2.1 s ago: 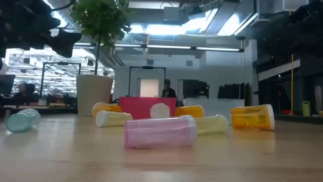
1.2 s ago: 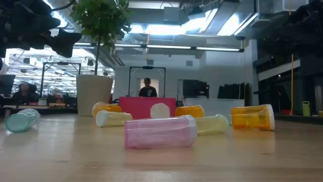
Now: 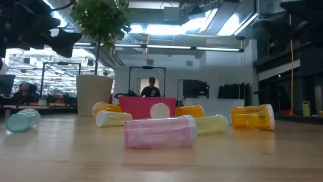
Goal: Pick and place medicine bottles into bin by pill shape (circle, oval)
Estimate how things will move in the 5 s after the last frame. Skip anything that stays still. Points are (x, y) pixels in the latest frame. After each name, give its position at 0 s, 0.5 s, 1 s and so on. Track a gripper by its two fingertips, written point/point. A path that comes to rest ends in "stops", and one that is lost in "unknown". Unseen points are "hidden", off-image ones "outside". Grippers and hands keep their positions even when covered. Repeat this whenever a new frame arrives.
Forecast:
robot's left gripper: (80, 36)/(61, 24) (80, 29)/(62, 22) (76, 2)/outside (85, 17)/(82, 7) (90, 40)/(92, 30) (93, 37)/(91, 27) (98, 24)/(96, 16) (100, 28)/(98, 19) (98, 35)/(96, 26) (94, 42)/(93, 33) (93, 39)/(90, 28)
robot's right gripper: (279, 6)/(260, 23) outside/(242, 3) outside/(251, 3) (242, 16)/(244, 26) (233, 17)/(233, 30) (220, 34)/(223, 45) (236, 36)/(235, 49) (245, 63)/(240, 69) (243, 93)/(240, 97) (246, 121)/(241, 119) (243, 127)/(240, 125)

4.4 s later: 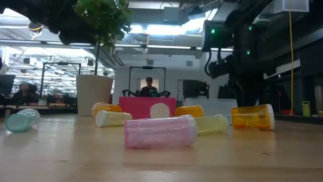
teal pill bottle: (241, 120) (240, 120) (240, 119) (236, 115) (222, 96) (208, 76) (207, 76) (213, 83) hidden hidden hidden
robot's left gripper: (95, 42)/(94, 33) (93, 40)/(90, 29) (92, 39)/(88, 27) (91, 39)/(88, 27) (91, 39)/(88, 27) (91, 40)/(88, 28) (89, 45)/(85, 34) (91, 41)/(87, 31) (91, 42)/(86, 33) (91, 47)/(87, 39) (91, 47)/(87, 39)
robot's right gripper: (246, 115)/(241, 115) (244, 129)/(241, 127) (239, 126)/(239, 125) (238, 126)/(238, 125) (232, 123)/(234, 122) (202, 82)/(204, 81) (203, 80)/(206, 78) (206, 83)/(211, 80) (225, 68)/(230, 63) (216, 49)/(217, 51) (206, 62)/(198, 68)

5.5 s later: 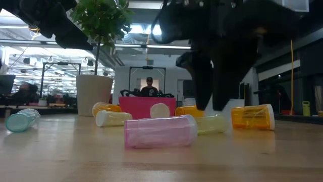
yellow pill bottle: (207, 125) (218, 125) (215, 101) (212, 77) (210, 60) (209, 73) hidden hidden hidden hidden hidden
robot's right gripper: (216, 112)/(201, 111) (217, 139)/(204, 134) (211, 106)/(206, 103) (206, 66)/(204, 63) (206, 67)/(207, 65) (208, 80)/(209, 79) (201, 83)/(203, 82) (199, 83)/(203, 81) (179, 62)/(183, 69) (133, 45)/(135, 54) (114, 92)/(117, 93)

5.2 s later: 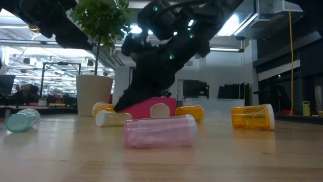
yellow pill bottle: (114, 119) (115, 119) (114, 119) hidden hidden hidden hidden hidden hidden hidden (208, 116)
robot's right gripper: (115, 109)/(117, 109) (119, 120)/(121, 120) (119, 121)/(122, 121) (120, 120)/(122, 120) (151, 92)/(155, 91) (202, 76)/(206, 73) (206, 84)/(210, 81) (203, 85)/(212, 80) (195, 86)/(204, 80) (166, 67)/(171, 67) (199, 26)/(185, 45)

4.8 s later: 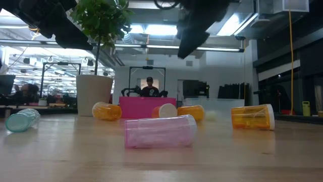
pink pill bottle: (160, 132) (160, 132) (157, 132) (139, 129) (121, 126) (125, 119) (144, 102) (164, 85) (175, 75) hidden hidden
robot's right gripper: (188, 41)/(181, 57) (197, 36)/(178, 55) (193, 98)/(172, 108) (165, 114)/(154, 121) (140, 105)/(135, 108) (120, 115)/(124, 119) (125, 132)/(128, 127) (140, 121)/(142, 118) (203, 65)/(206, 61) (212, 78)/(217, 74) (197, 80)/(204, 75)

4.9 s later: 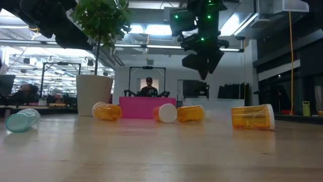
teal pill bottle: (23, 120) (23, 120) (27, 120) (39, 120) (50, 120) (58, 120) (59, 120) (59, 120) (65, 120) (112, 119) (152, 119)
robot's left gripper: (91, 48)/(87, 40) (84, 48)/(75, 33) (40, 87)/(26, 67) (7, 121)/outside (108, 95)/(112, 83) (52, 97)/(44, 86) (35, 95)/(16, 87) (34, 90)/(23, 85) (27, 115)/(17, 113) (107, 116)/(105, 116) (80, 101)/(75, 101)
robot's right gripper: (203, 80)/(210, 74) (193, 76)/(203, 74) (200, 58)/(211, 59) (200, 58)/(211, 58) (197, 59)/(208, 58) (202, 60)/(213, 59) (203, 61)/(213, 59) (205, 62)/(214, 61) (205, 63)/(215, 61) (205, 62)/(214, 61) (210, 62)/(219, 61)

